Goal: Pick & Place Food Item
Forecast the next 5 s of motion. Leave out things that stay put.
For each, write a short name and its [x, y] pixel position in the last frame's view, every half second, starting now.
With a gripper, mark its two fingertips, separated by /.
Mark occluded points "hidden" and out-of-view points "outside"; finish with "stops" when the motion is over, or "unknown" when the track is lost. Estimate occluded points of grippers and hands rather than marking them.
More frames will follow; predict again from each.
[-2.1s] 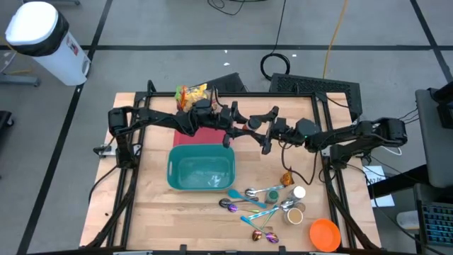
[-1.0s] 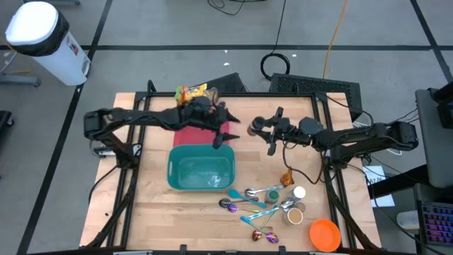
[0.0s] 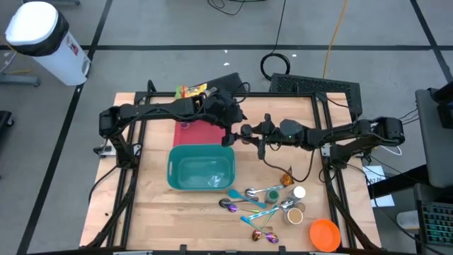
black-capped spice jar: [246, 134] [246, 134] [246, 135] [244, 133] [236, 123] [216, 115] [188, 125] [180, 131] stops
robot's left gripper: [247, 119]/[246, 137] [248, 121]/[247, 139] [250, 126]/[248, 142] [249, 126]/[248, 137] [248, 126]/[248, 135] [219, 106]/[222, 116] [187, 118]/[192, 125] [181, 125]/[186, 132] stops
robot's right gripper: [242, 136]/[244, 131] [243, 136]/[244, 131] [243, 138]/[244, 133] [243, 138]/[244, 133] [243, 139]/[244, 132] [251, 143]/[253, 129] stops

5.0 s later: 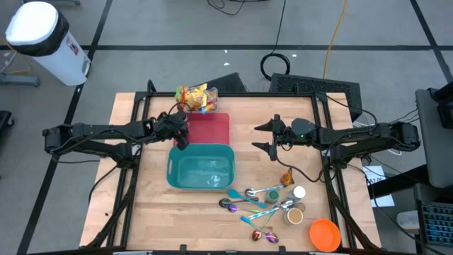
amber honey bottle: [287, 178] [287, 178] [287, 178] [287, 178] hidden hidden hidden [272, 156] [259, 144] [252, 141] [244, 137]
robot's left gripper: [182, 125]/[188, 133] [180, 126]/[187, 135] [179, 120]/[185, 130] [180, 107]/[187, 117] [181, 106]/[187, 117] [181, 106]/[187, 117] [181, 107]/[187, 117] [181, 105]/[187, 116] [202, 109]/[205, 121] [234, 114]/[234, 127] [244, 124]/[243, 136]
robot's right gripper: [252, 143]/[254, 129] [252, 143]/[254, 129] [253, 144]/[255, 130] [262, 159]/[259, 148] [285, 172]/[294, 163] [290, 180]/[297, 174] [292, 176]/[292, 176] [281, 154]/[281, 154] [256, 138]/[256, 138] [251, 132]/[251, 132] [251, 132]/[251, 132]

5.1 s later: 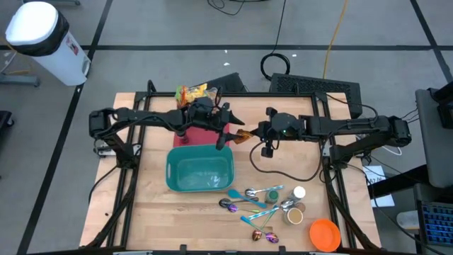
amber honey bottle: [243, 136] [242, 135] [242, 134] [235, 132] [218, 126] [201, 120] [198, 123] [195, 125] [190, 125] [185, 126] [186, 127]
robot's left gripper: [245, 124]/[243, 137] [244, 129]/[244, 131] [244, 128]/[244, 128] [239, 119]/[239, 119] [212, 116]/[212, 116] [199, 115]/[199, 115] [197, 117]/[197, 117] [196, 118]/[196, 118] [190, 119]/[190, 119] [184, 122]/[184, 122] [182, 121]/[182, 122]

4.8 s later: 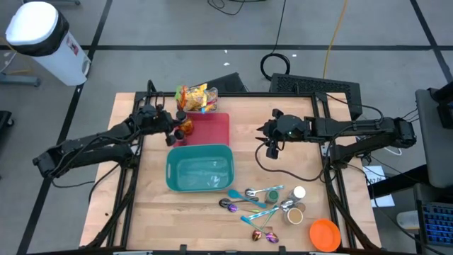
robot's left gripper: [182, 122]/[182, 122] [180, 118]/[183, 122] [180, 117]/[185, 124] [179, 113]/[183, 120] [181, 109]/[184, 117] stops
robot's right gripper: [256, 137]/[257, 130] [255, 137]/[257, 130] [255, 137]/[257, 130] [255, 137]/[257, 130] [254, 136]/[255, 129] [246, 141]/[246, 134] [254, 180]/[249, 171] [277, 189]/[281, 174] [294, 196]/[303, 184] [296, 196]/[304, 184] [298, 196]/[306, 186]

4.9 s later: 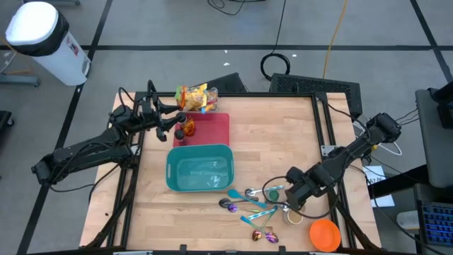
robot's right gripper: [298, 196]/[306, 186] [298, 195]/[304, 188] [305, 186]/[311, 179] [287, 164]/[291, 156] [276, 145]/[279, 137] [273, 148]/[274, 140] [270, 147]/[272, 139] [272, 149]/[274, 141] [271, 151]/[273, 139] [284, 149]/[290, 136] [276, 156]/[280, 143]

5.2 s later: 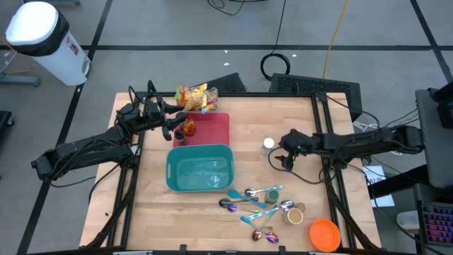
white-capped shaker jar: [268, 146] [268, 146] [268, 146] [268, 146] [268, 147] [262, 143] [254, 138] [253, 137] [253, 138] stops
robot's left gripper: [185, 107]/[187, 116] [185, 107]/[187, 116] [185, 107]/[187, 116] [185, 107]/[187, 116] [185, 107]/[187, 116] [186, 107]/[187, 115] [213, 108]/[215, 120] [246, 121]/[246, 137] [255, 129]/[254, 145] [254, 125]/[254, 141] [255, 129]/[254, 144]
robot's right gripper: [274, 157]/[278, 145] [269, 156]/[272, 144] [265, 157]/[268, 145] [264, 156]/[266, 145] [264, 154]/[265, 146] [259, 151]/[261, 144] [248, 144]/[250, 136] [249, 143]/[251, 135] [248, 144]/[250, 136] stops

